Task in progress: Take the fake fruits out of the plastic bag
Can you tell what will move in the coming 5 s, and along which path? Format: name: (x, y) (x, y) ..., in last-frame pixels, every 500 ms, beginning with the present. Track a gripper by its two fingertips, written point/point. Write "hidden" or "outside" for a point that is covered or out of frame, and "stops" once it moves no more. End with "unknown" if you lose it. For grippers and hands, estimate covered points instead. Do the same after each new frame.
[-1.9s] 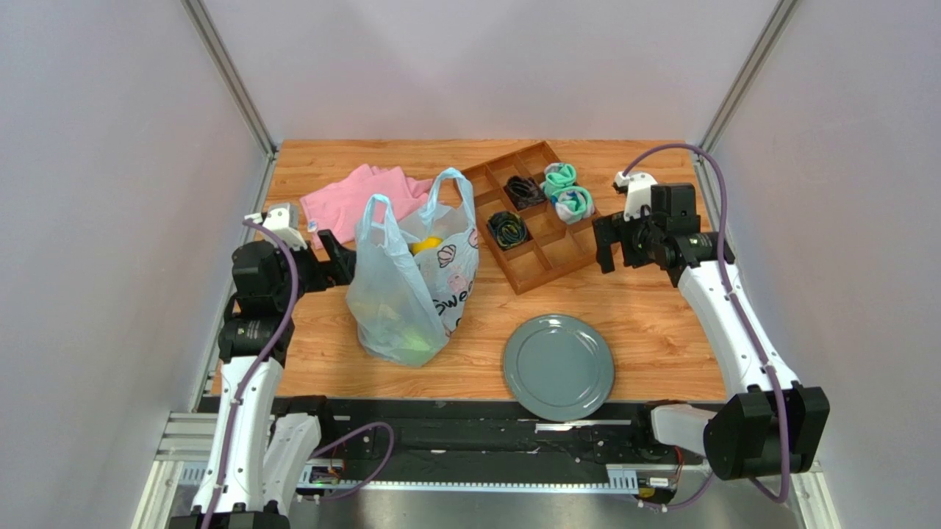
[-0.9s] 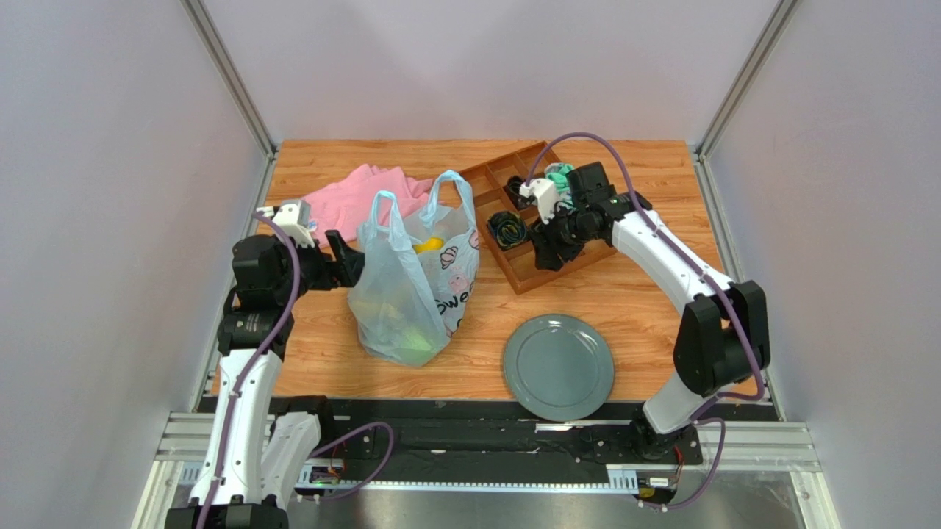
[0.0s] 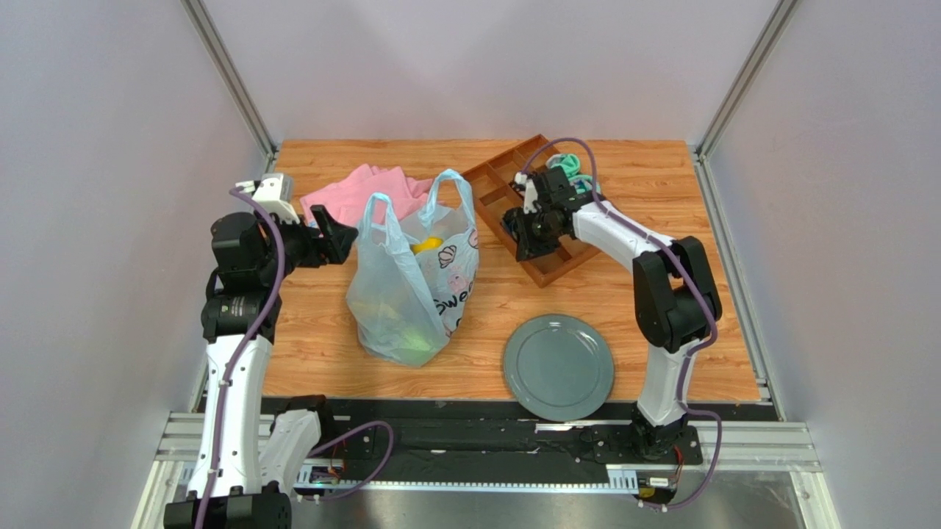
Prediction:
light blue plastic bag: (413, 273) (413, 273) (413, 273) (413, 273) (406, 260) (424, 243) (426, 242) (423, 247) (428, 258) (413, 279) (410, 255)
green apple: (413, 347) (413, 347) (413, 347) (413, 347) (407, 339) (401, 282) (401, 266) (398, 270) (397, 282) (384, 302) (390, 298)
dark red grapes: hidden hidden hidden hidden hidden (419, 248) (427, 254) (429, 256) hidden (410, 291) (406, 262)
yellow banana: (423, 247) (423, 247) (423, 247) (423, 247) hidden hidden hidden hidden hidden hidden (394, 247)
yellow lemon: hidden hidden hidden hidden hidden (460, 203) (465, 207) hidden (463, 213) hidden (468, 254)
robot's left gripper: (319, 230)/(355, 230) (332, 231)/(365, 231) (354, 229)/(384, 241) (338, 206)/(374, 225) (368, 153)/(368, 153) (358, 162)/(358, 162) (385, 268)/(385, 268) (379, 269)/(379, 269) (366, 273)/(366, 273) (358, 289)/(358, 289) (363, 286)/(363, 286)
robot's right gripper: (519, 258)/(525, 257) (508, 277)/(529, 272) (483, 207)/(509, 186) (450, 203)/(474, 179) (446, 146)/(446, 146) (483, 144)/(483, 144) (504, 247)/(528, 223) (461, 239)/(477, 219) (412, 316)/(419, 304) (430, 279)/(454, 251) (437, 201)/(467, 172)

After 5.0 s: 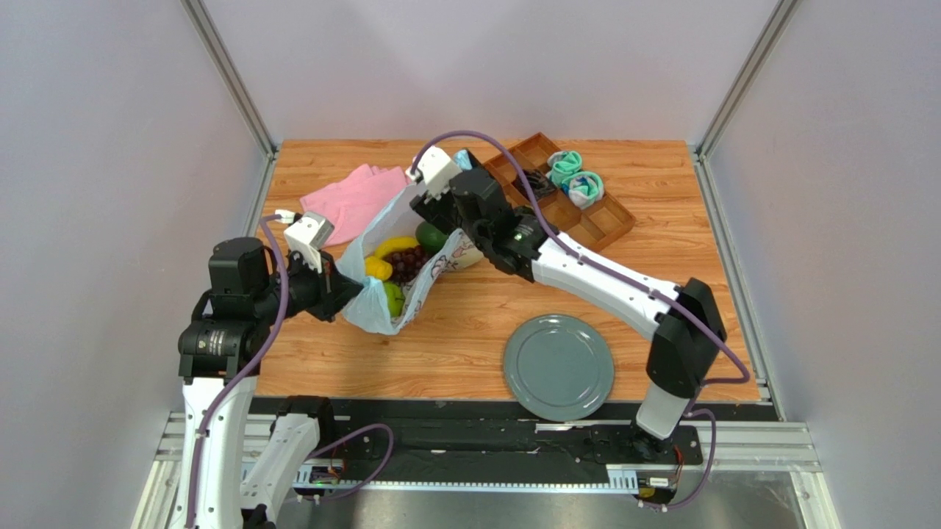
light blue plastic bag: (410, 254) (416, 272) (420, 273) (412, 273) (417, 282) (421, 214) (408, 251) (405, 262) (410, 262) stops
green apple: (390, 298) (385, 316) (387, 319) (380, 322) hidden (445, 248) (404, 303) (394, 316) (394, 316) hidden hidden
yellow pear: (378, 269) (388, 285) (390, 291) (382, 292) (382, 290) hidden hidden hidden (370, 287) hidden hidden
dark red grapes: (406, 262) (416, 283) (415, 292) (408, 292) (410, 295) hidden hidden hidden hidden hidden hidden
yellow banana: (394, 247) (407, 270) hidden (403, 279) (413, 278) hidden hidden hidden hidden hidden hidden
yellow lemon: (468, 254) (484, 286) (491, 301) (478, 309) (483, 321) (491, 211) hidden hidden hidden hidden hidden
robot's left gripper: (363, 286)/(363, 286) (363, 277)/(363, 277) (363, 276)/(363, 276) (360, 271)/(360, 271) (346, 253)/(346, 253) (337, 130)/(337, 130) (382, 244)/(382, 244) (376, 255)/(376, 255) (362, 247)/(362, 247) (377, 290)/(377, 290) (370, 306)/(370, 306)
robot's right gripper: (437, 201)/(467, 172) (415, 261)/(435, 218) (403, 284)/(422, 255) (384, 278)/(390, 252) (433, 274)/(447, 256) (444, 132)/(469, 117) (451, 271)/(466, 258) (457, 284)/(461, 273) (472, 319)/(479, 320) (442, 281)/(443, 271) (422, 262)/(429, 254)

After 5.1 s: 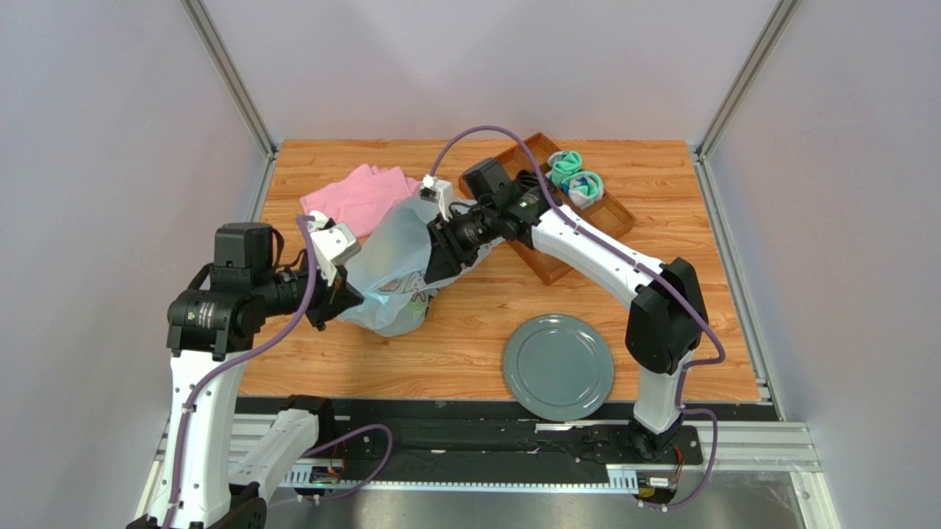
light blue plastic bag: (415, 263) (422, 263) (423, 263) (423, 263) (423, 263) (419, 262) (419, 262) (410, 256) (405, 228) (428, 269) (435, 281)
yellow pear: hidden hidden hidden hidden hidden hidden hidden (384, 263) hidden hidden (424, 295)
robot's left gripper: (364, 299)/(364, 299) (315, 259)/(354, 298) (385, 294)/(402, 300) (388, 307)/(401, 314) (401, 318)/(413, 313) (415, 285)/(434, 297) (430, 266)/(435, 312) (420, 279)/(420, 279) (358, 104)/(358, 104) (396, 350)/(396, 350) (406, 337)/(406, 337)
robot's right gripper: (425, 280)/(431, 273) (436, 254)/(449, 217) (498, 250)/(508, 206) (502, 266)/(508, 225) (487, 235)/(491, 225) (480, 230)/(484, 223) (484, 228)/(489, 222) (478, 214)/(478, 213) (455, 97)/(455, 97) (504, 252)/(523, 237) (470, 271)/(481, 243)

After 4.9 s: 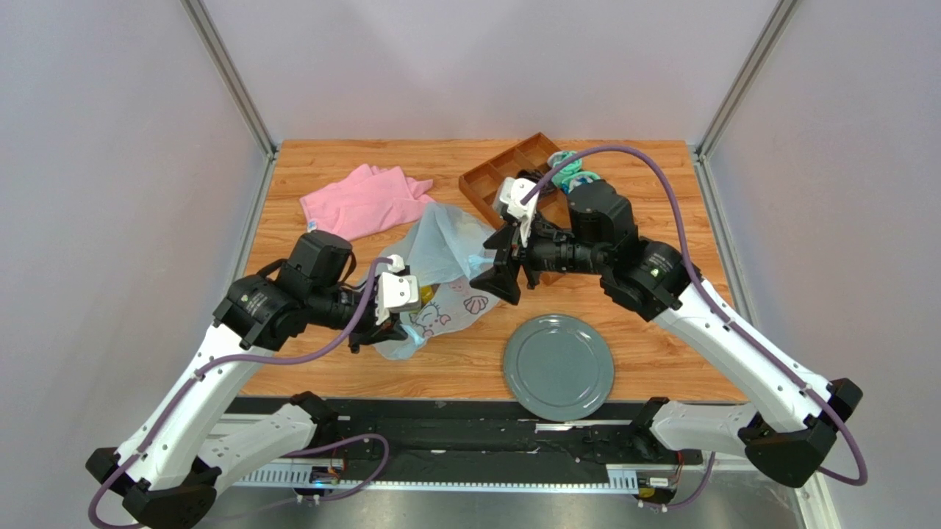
green apple: hidden (406, 304) (394, 307) (394, 309) (393, 310) (397, 317) (398, 320) hidden (412, 292) (475, 266) (567, 341)
yellow pear: (425, 295) (421, 297) hidden hidden hidden (416, 303) (424, 305) (436, 313) stops
robot's left gripper: (407, 337)/(407, 337) (401, 333)/(401, 333) (394, 332)/(394, 332) (394, 339)/(394, 339) (392, 341)/(392, 341) (392, 335)/(392, 335) (393, 332)/(393, 332) (393, 325)/(393, 325) (393, 324)/(393, 324) (391, 317)/(391, 317) (393, 312)/(393, 312)
robot's right gripper: (472, 279)/(485, 244) (432, 287)/(433, 284) (402, 318)/(404, 315) (386, 318)/(416, 291) (388, 290)/(415, 265) (435, 337)/(458, 307) (396, 303)/(420, 268) (392, 332)/(412, 299) (409, 322)/(425, 297) (465, 282)/(473, 248) (578, 371)/(580, 333)

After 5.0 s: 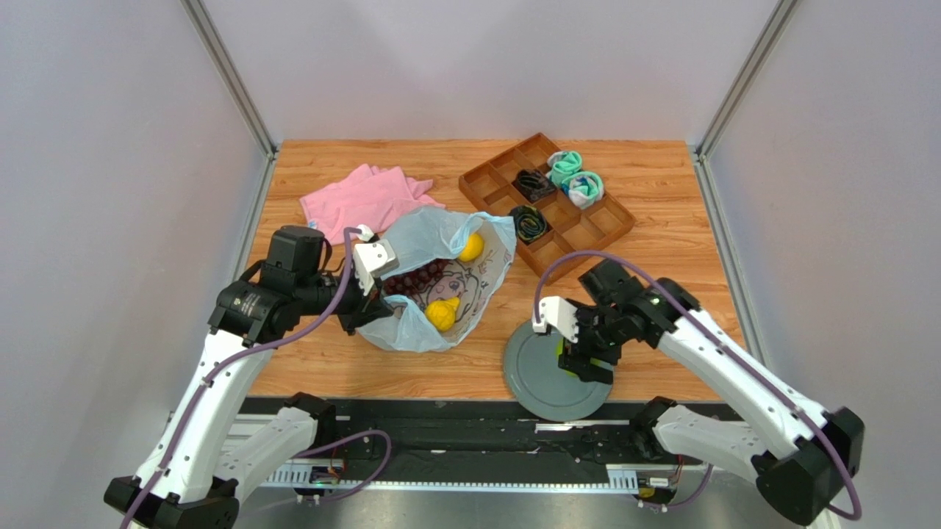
light blue plastic bag: (435, 278) (435, 278) (438, 279) (421, 299) (412, 304) (413, 304) (415, 303) (428, 296) stops
yellow pear: (441, 313) (441, 313) (441, 313) (430, 323) (432, 322) (438, 319) (413, 292) (485, 295) hidden hidden (541, 351)
dark red grapes: (415, 276) (415, 276) (415, 276) (403, 288) (404, 295) hidden hidden (403, 287) stops
yellow lemon: (469, 245) (469, 245) (469, 245) hidden hidden hidden (463, 272) stops
robot's left gripper: (393, 311)/(393, 311) (394, 310)/(394, 310) (392, 321)/(392, 321) (359, 343)/(359, 343) (350, 358)/(350, 358) (350, 358)/(350, 358) (359, 344)/(359, 344) (371, 323)/(371, 323) (365, 314)/(365, 314) stops
robot's right gripper: (584, 377)/(586, 340) (579, 368)/(588, 326) (503, 290)/(510, 258) (444, 359)/(448, 339) (413, 329)/(434, 296) (427, 332)/(445, 307) (401, 297)/(407, 277) (469, 302)/(471, 275) (542, 379)/(537, 355) (529, 363)/(524, 336) (470, 309)/(471, 269)

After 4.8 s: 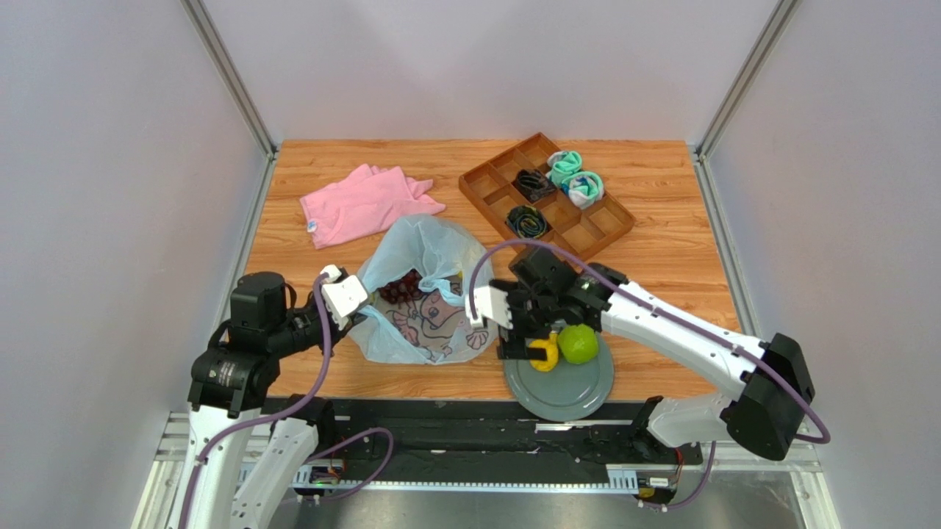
light blue plastic bag: (426, 291) (419, 297) (410, 305) (404, 309) (405, 307) (409, 299) (409, 295) (408, 297) (376, 333) stops
dark red grapes: (400, 287) hidden hidden hidden hidden (406, 291) (402, 294) (396, 302) (381, 339) stops
yellow banana: hidden hidden hidden (368, 300) hidden (376, 294) (376, 293) (371, 300) (354, 326) stops
yellow lemon: (465, 266) hidden hidden hidden hidden (457, 260) hidden hidden hidden (435, 312) hidden
robot's left gripper: (367, 315)/(367, 315) (352, 332)/(352, 332) (331, 350)/(331, 350) (318, 342)/(318, 342) (329, 335)/(329, 335) (324, 337)/(324, 337) (333, 339)/(333, 339) (330, 333)/(330, 333) (297, 347)/(297, 347) (319, 349)/(319, 349) (329, 352)/(329, 352)
robot's right gripper: (516, 356)/(510, 312) (408, 309)/(410, 292) (387, 348)/(397, 315) (391, 318)/(408, 293) (385, 314)/(401, 289) (446, 242)/(468, 221) (423, 282)/(439, 251) (406, 300)/(425, 273) (388, 340)/(402, 305) (385, 313)/(406, 276) (384, 310)/(394, 282)

